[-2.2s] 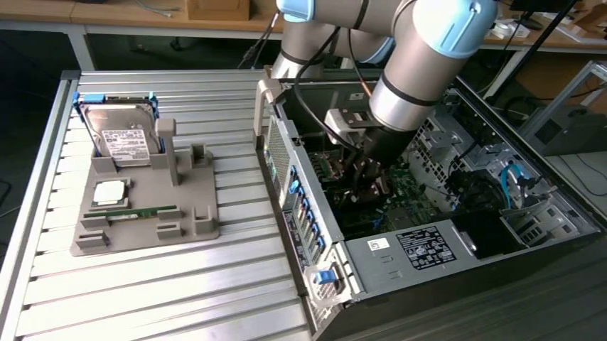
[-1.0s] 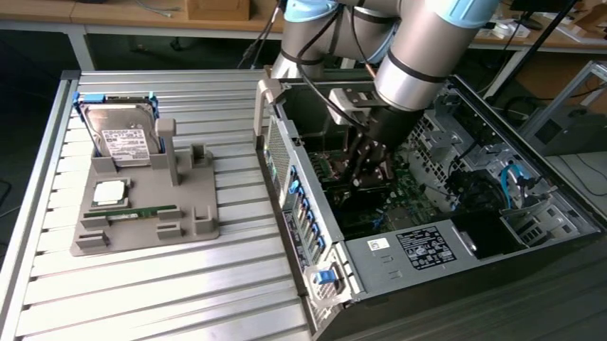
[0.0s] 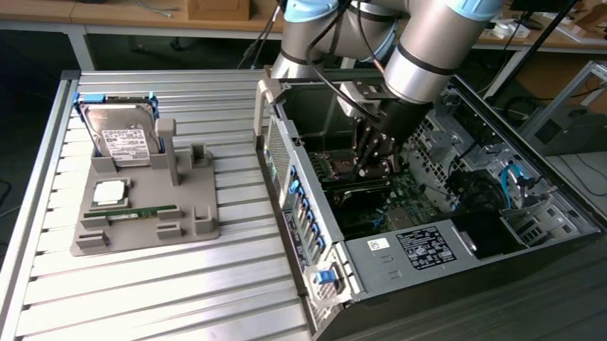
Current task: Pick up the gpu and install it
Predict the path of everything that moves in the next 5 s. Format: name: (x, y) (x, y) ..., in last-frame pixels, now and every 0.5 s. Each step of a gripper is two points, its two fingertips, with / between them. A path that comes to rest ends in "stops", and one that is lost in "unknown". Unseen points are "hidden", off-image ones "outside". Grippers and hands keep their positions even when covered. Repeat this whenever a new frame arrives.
gripper: (356, 179)/(356, 179) (367, 179)/(367, 179) (379, 179)/(379, 179) (385, 178)/(385, 179) (385, 179)/(385, 179) (385, 179)/(385, 179) (384, 179)/(384, 179) (371, 181)/(372, 181) (360, 183)/(360, 183) (349, 185)/(349, 185) (342, 188)/(342, 188)

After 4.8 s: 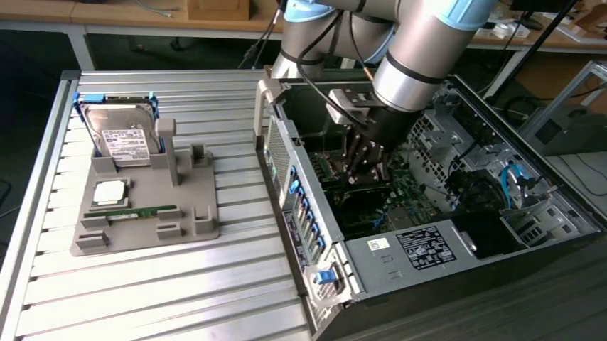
gripper: (344, 186)/(345, 187) (339, 190)/(339, 190) (337, 192)/(337, 192) (337, 193)/(337, 193) (337, 193)/(337, 193) (336, 195)/(337, 195) (336, 195)/(337, 195) (337, 193)/(337, 194) (340, 187)/(340, 187) (348, 185)/(348, 186) (361, 183)/(361, 183)

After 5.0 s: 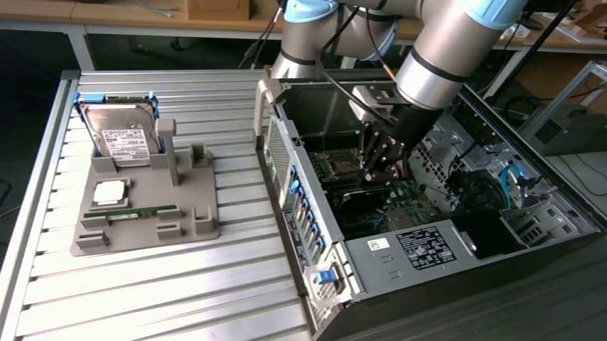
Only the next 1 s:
gripper: (361, 183)/(361, 183) (372, 181)/(373, 181) (384, 179)/(384, 179)

